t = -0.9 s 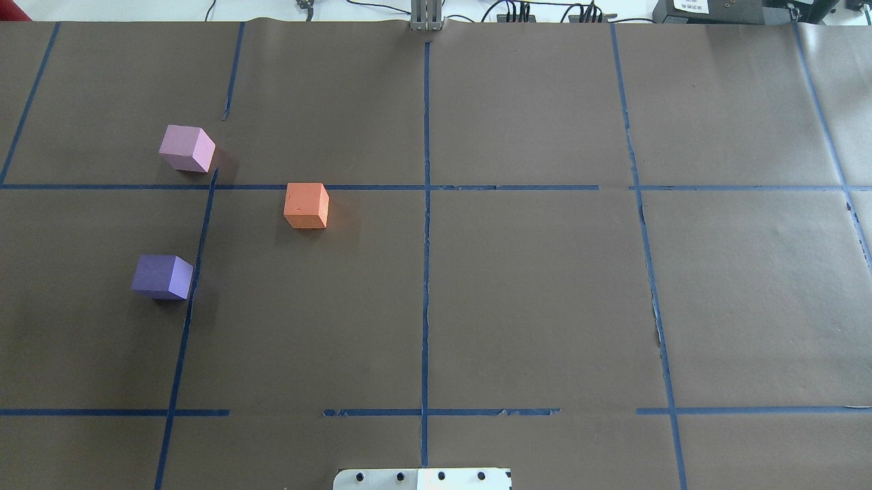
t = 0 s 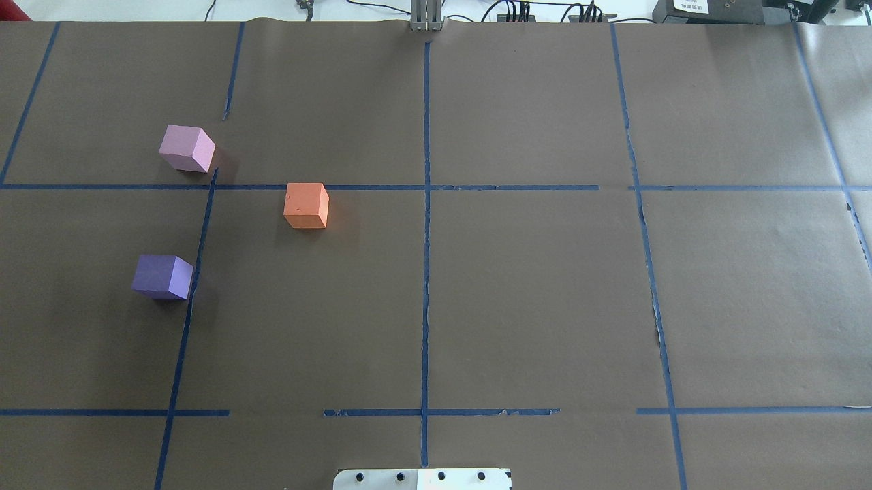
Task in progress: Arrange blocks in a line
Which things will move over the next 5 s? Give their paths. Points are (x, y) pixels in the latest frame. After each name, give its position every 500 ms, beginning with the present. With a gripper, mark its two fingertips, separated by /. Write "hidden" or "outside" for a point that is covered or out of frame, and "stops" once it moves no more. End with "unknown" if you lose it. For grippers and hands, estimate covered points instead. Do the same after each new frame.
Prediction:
orange cube: (307, 206) (307, 206) (307, 206) (307, 206) (307, 206) (302, 204) (235, 203) (193, 212) (177, 219) stops
robot's left gripper: outside (11, 125)/(58, 136) (207, 144)/(255, 150) (266, 175)/(315, 175) (279, 199)/(327, 197) (284, 209)/(327, 209) (234, 204)/(264, 204) (171, 218)/(201, 220) (163, 218)/(200, 221) (121, 174)/(173, 175) outside

